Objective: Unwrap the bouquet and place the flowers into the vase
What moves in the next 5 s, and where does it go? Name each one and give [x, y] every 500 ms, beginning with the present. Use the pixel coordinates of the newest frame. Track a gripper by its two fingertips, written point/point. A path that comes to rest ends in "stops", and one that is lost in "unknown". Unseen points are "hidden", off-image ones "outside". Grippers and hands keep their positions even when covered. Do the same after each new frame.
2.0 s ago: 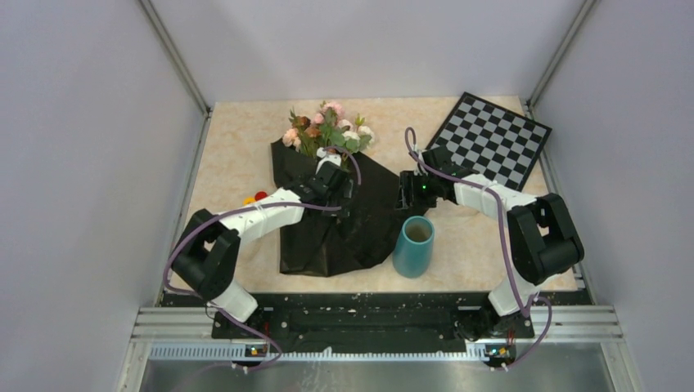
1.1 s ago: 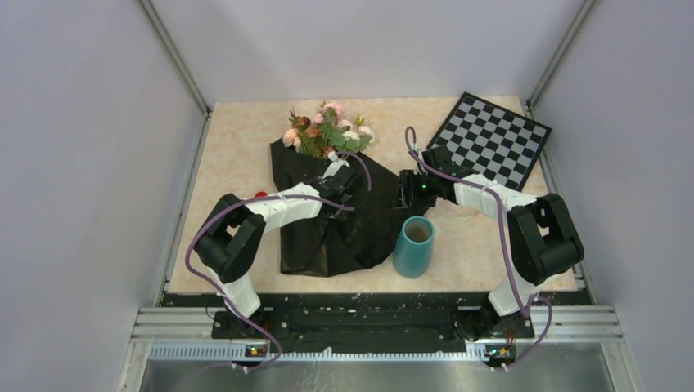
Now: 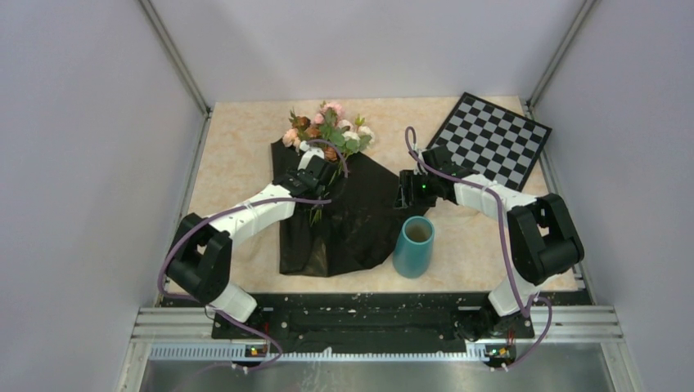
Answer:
black wrapping paper: [338, 211] [337, 211] [329, 212] [315, 209] [311, 212] stops
robot's left gripper: [293, 199]/[311, 201] [300, 200]/[300, 200] [259, 205]/[259, 205] [229, 217]/[229, 217] [226, 223]/[226, 223] [226, 230]/[228, 226] [207, 227]/[223, 201] [225, 198]/[251, 180] [281, 206]/[305, 193] [296, 217]/[317, 203] [298, 219]/[319, 205]
robot's right gripper: [395, 206]/[409, 206] [397, 206]/[410, 205] [400, 209]/[413, 208] [402, 212]/[416, 212] [403, 211]/[416, 211] [402, 211]/[416, 211] [402, 210]/[415, 210] [396, 197]/[415, 196] [418, 197]/[441, 200] [422, 200]/[437, 203] [423, 204]/[434, 206]

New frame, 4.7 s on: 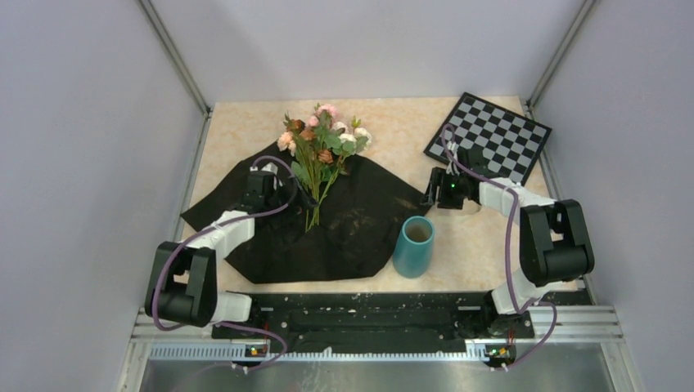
black wrapping paper: [307, 213] [307, 213] [307, 203] [306, 191] [307, 187] [308, 187] [309, 188] [310, 197] [310, 206] stops
white flower stem: [338, 164] [338, 164] [340, 156] [339, 147] stops
orange rose stem: [310, 171] [310, 171] [313, 163] [312, 155] stops
pink flower stems: [313, 166] [313, 166] [317, 158] [316, 150] stops
robot's left gripper: [297, 217]/[318, 204] [298, 218]/[319, 204] [301, 208]/[321, 195] [298, 191]/[318, 178] [293, 187]/[315, 176] [312, 203]/[331, 196] [321, 229]/[337, 225] [320, 259]/[337, 254] [316, 268]/[336, 264] [314, 267]/[336, 261] [308, 200]/[334, 196]
robot's right gripper: [422, 202]/[436, 205] [424, 205]/[430, 207] [424, 198]/[424, 198] [420, 179]/[420, 179] [415, 173]/[427, 176] [419, 168]/[433, 171] [420, 172]/[434, 175] [421, 176]/[435, 179] [421, 179]/[435, 182] [422, 178]/[436, 181] [424, 175]/[439, 177]

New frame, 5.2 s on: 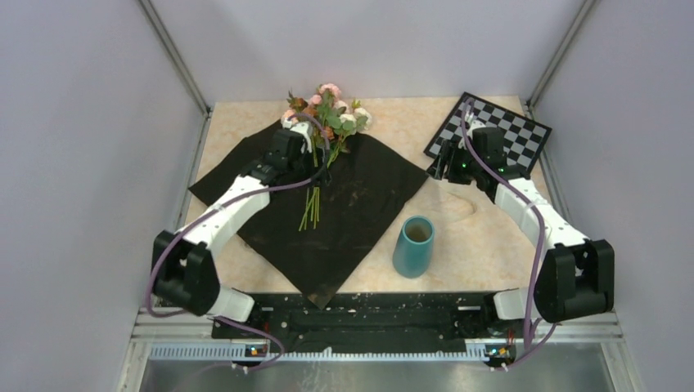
white flower stem: [338, 145] [338, 145] [338, 145] [337, 145] [335, 145] [334, 146] [345, 153] [367, 155] [377, 162] [381, 162] [381, 154]
robot's left gripper: [309, 179]/[330, 179] [308, 198]/[319, 199] [307, 206]/[313, 206] [307, 208]/[311, 209] [309, 208]/[310, 208] [311, 203]/[312, 203] [325, 189]/[325, 189] [338, 185]/[338, 185] [341, 186]/[341, 186] [343, 188]/[343, 188] [343, 194]/[344, 194]
robot's right gripper: [428, 171]/[442, 174] [430, 174]/[445, 176] [430, 177]/[444, 179] [430, 177]/[444, 179] [430, 177]/[444, 179] [431, 177]/[445, 179] [425, 170]/[439, 173] [383, 172]/[396, 177] [375, 160]/[385, 168] [374, 152]/[382, 161] [376, 148]/[378, 150]

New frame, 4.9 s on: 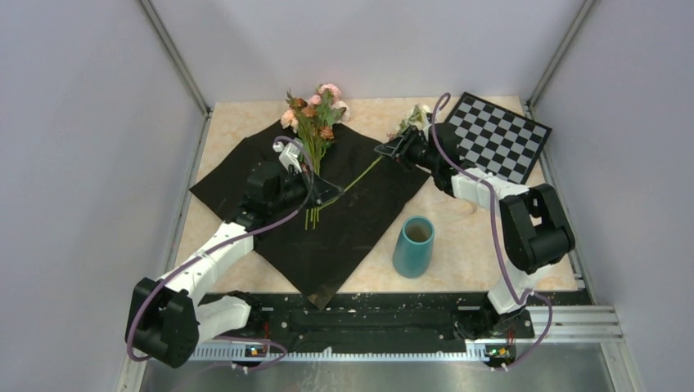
white flower stem: [380, 158] [385, 143] [400, 119] [430, 101] [453, 97] [458, 104] [434, 125] [422, 146] [415, 164] [416, 172] [411, 179]
robot's left gripper: [343, 191]/[344, 191] [341, 197]/[345, 197] [311, 175]/[332, 174] [240, 176]/[267, 166] [231, 180]/[260, 171] stops
robot's right gripper: [376, 149]/[380, 154] [375, 145]/[376, 146] [387, 119]/[388, 119] [428, 115]/[429, 114] [442, 108]/[443, 107] [441, 123]/[442, 122] [420, 149]/[421, 148] [408, 177]/[409, 176] [406, 190]/[407, 189] [407, 196]/[409, 194] [405, 206]/[415, 196]

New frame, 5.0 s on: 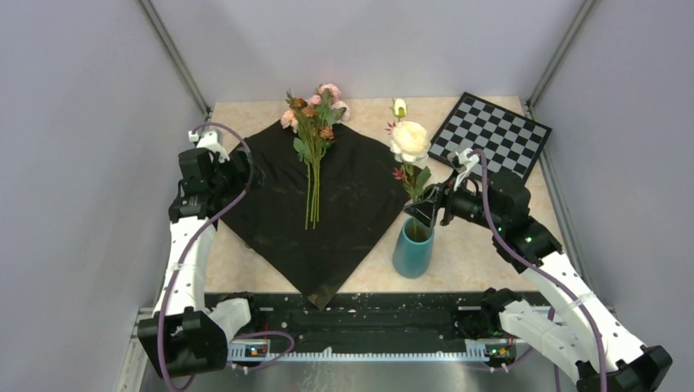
robot's left gripper: [234, 181]/[263, 173] [235, 181]/[263, 173] [241, 182]/[269, 175] [271, 199]/[297, 192] [291, 202]/[312, 196] [299, 181]/[311, 178] [303, 177]/[311, 175] [312, 172]/[317, 170] [315, 173]/[319, 172] [318, 172]/[318, 172] [315, 155]/[315, 155]
robot's right gripper: [405, 207]/[417, 196] [409, 211]/[426, 194] [431, 179]/[453, 167] [454, 164]/[483, 166] [450, 169]/[472, 176] [447, 165]/[469, 172] stops

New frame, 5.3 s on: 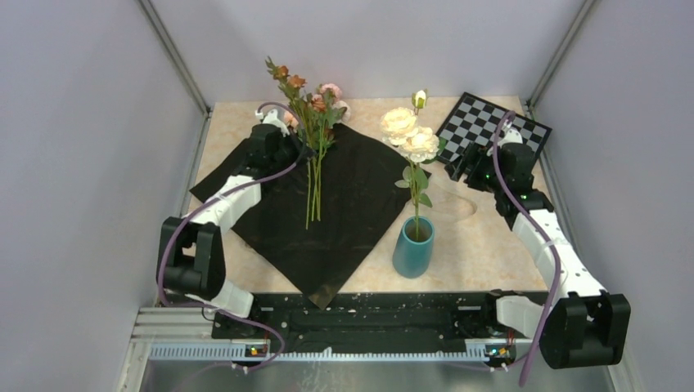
orange rose stem: [307, 134] [305, 119] [312, 113] [345, 113] [355, 108] [364, 104] [388, 103] [425, 105] [447, 120] [444, 135] [440, 148]
robot's left gripper: [315, 151]/[315, 151] [313, 144]/[313, 144] [320, 155]/[320, 155] [350, 170]/[350, 170] [368, 168]/[368, 168] [373, 168]/[373, 168] [364, 152]/[378, 183] [318, 138]/[341, 150] [299, 158]/[326, 163] [298, 171]/[325, 175] [298, 174]/[324, 177]
robot's right gripper: [448, 166]/[468, 173] [457, 136]/[480, 141] [453, 137]/[470, 119] [409, 151]/[411, 125] [370, 160]/[370, 137] [359, 151]/[359, 150] [374, 146]/[374, 146] [413, 150]/[413, 150] [435, 166]/[435, 166] [430, 169]/[430, 169] [426, 188]/[426, 188]

